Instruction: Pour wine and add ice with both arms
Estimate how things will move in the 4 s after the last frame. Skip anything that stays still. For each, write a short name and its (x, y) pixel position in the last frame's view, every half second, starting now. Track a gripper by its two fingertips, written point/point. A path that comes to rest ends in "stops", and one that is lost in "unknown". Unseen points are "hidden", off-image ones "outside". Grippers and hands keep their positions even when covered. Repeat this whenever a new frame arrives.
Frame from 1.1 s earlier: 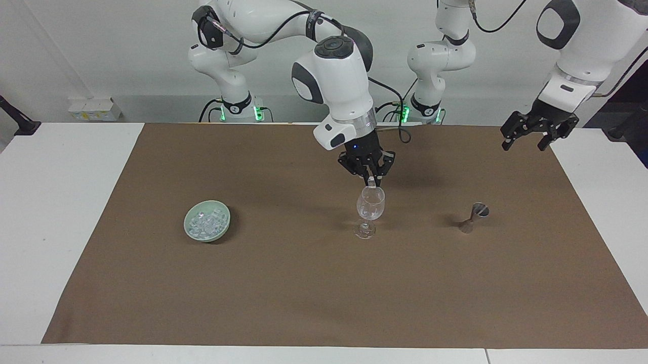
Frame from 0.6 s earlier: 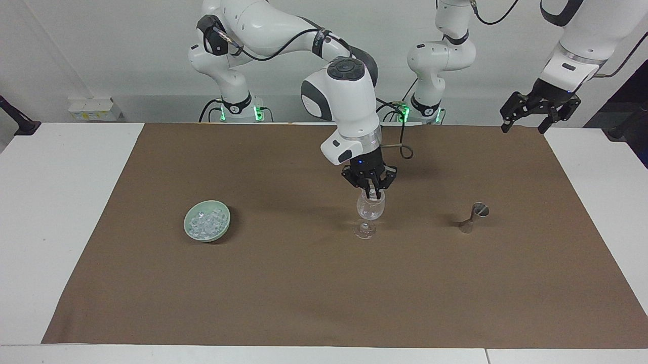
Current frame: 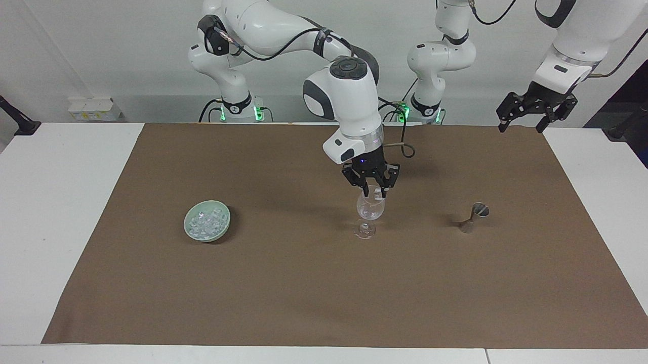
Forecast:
robot's right gripper: (367, 194)/(384, 195) (368, 194)/(385, 195) (354, 188)/(385, 189) (313, 160)/(350, 163) (239, 137)/(279, 140) (206, 133)/(246, 138) (189, 126)/(227, 130) (180, 131)/(218, 131) (173, 128)/(211, 129)

